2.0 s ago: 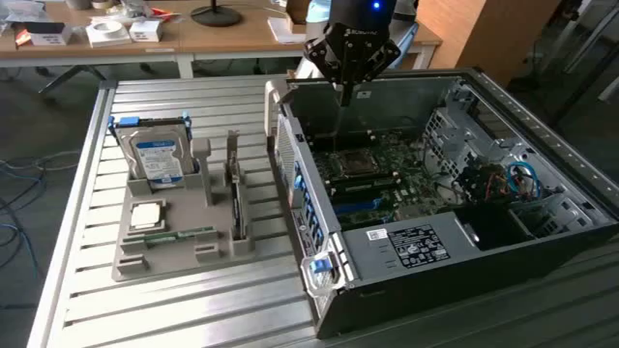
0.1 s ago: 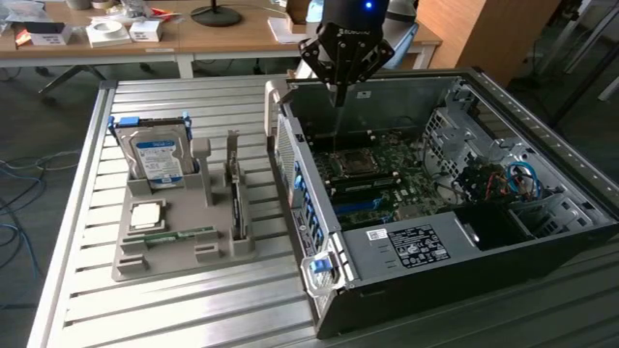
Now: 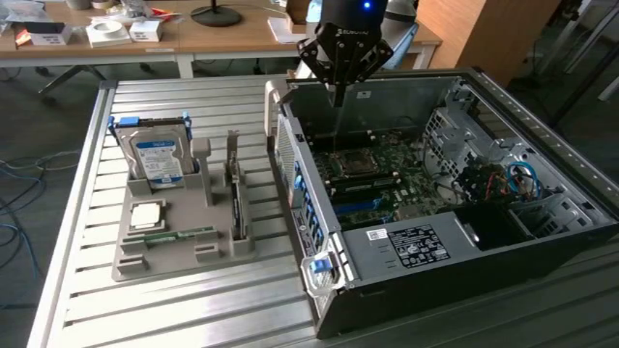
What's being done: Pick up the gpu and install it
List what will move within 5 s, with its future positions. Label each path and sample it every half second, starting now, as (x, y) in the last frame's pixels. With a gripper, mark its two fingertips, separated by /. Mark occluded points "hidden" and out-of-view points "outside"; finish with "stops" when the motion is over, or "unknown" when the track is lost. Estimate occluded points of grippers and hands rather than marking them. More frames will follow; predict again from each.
gripper: (336, 102)/(335, 102) (329, 103)/(329, 103) (321, 104)/(320, 104) (313, 105)/(313, 105) (305, 106)/(304, 106) (296, 107)/(296, 107) (288, 109)/(288, 109) (281, 110)/(281, 110) (272, 111)/(271, 111) (262, 113)/(261, 113) (254, 114)/(254, 114)

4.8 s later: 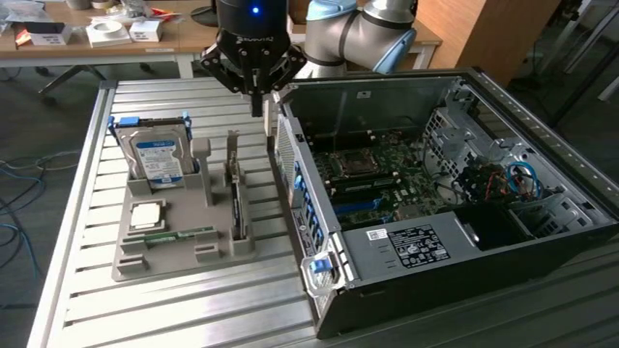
gripper: (257, 114)/(257, 114) (249, 115)/(249, 115) (241, 116)/(241, 116) (237, 117)/(236, 117) (237, 117)/(236, 117) (236, 119)/(236, 119) (236, 123)/(235, 123) (236, 125)/(235, 125) stops

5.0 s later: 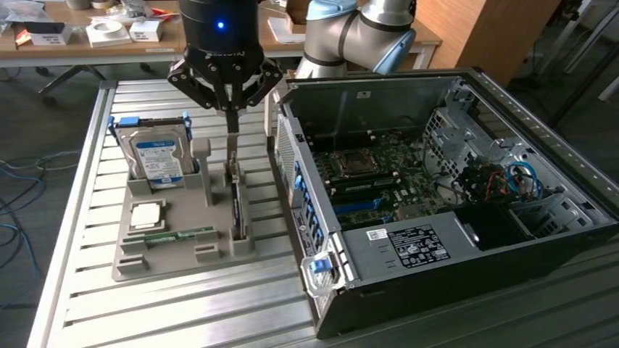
gripper: (234, 130)/(234, 130) (234, 130)/(234, 130) (234, 130)/(234, 130) (239, 129)/(229, 130) (247, 128)/(220, 130) (248, 129)/(219, 131) (248, 134)/(220, 135) (248, 138)/(221, 140) (249, 143)/(222, 145) (249, 148)/(222, 150) (249, 152)/(223, 154)

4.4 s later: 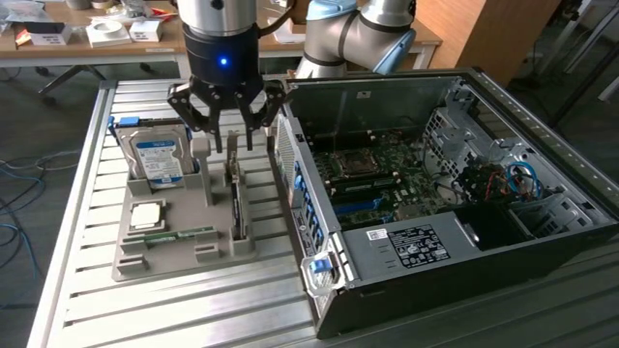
gripper: (249, 147)/(222, 149) (249, 151)/(223, 154) (249, 152)/(223, 154) (249, 152)/(223, 154) (249, 154)/(223, 157) (249, 157)/(223, 159) (250, 160)/(224, 162) (250, 161)/(224, 163) (250, 163)/(224, 166) (251, 167)/(225, 170) (251, 170)/(225, 173)

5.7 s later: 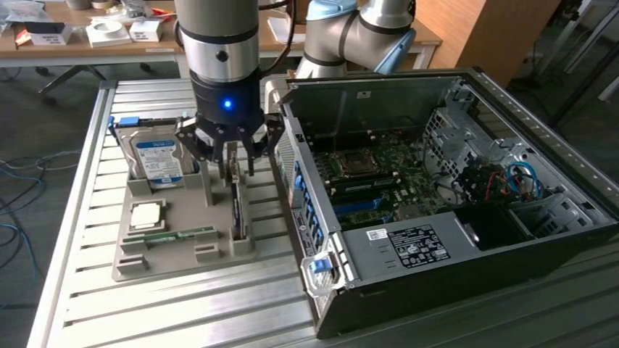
gripper: (251, 172)/(226, 174) (251, 176)/(226, 178) (251, 180)/(227, 182) (251, 183)/(227, 185) (252, 185)/(227, 187) (252, 188)/(228, 190) (252, 192)/(228, 194) (252, 194)/(229, 196) stops

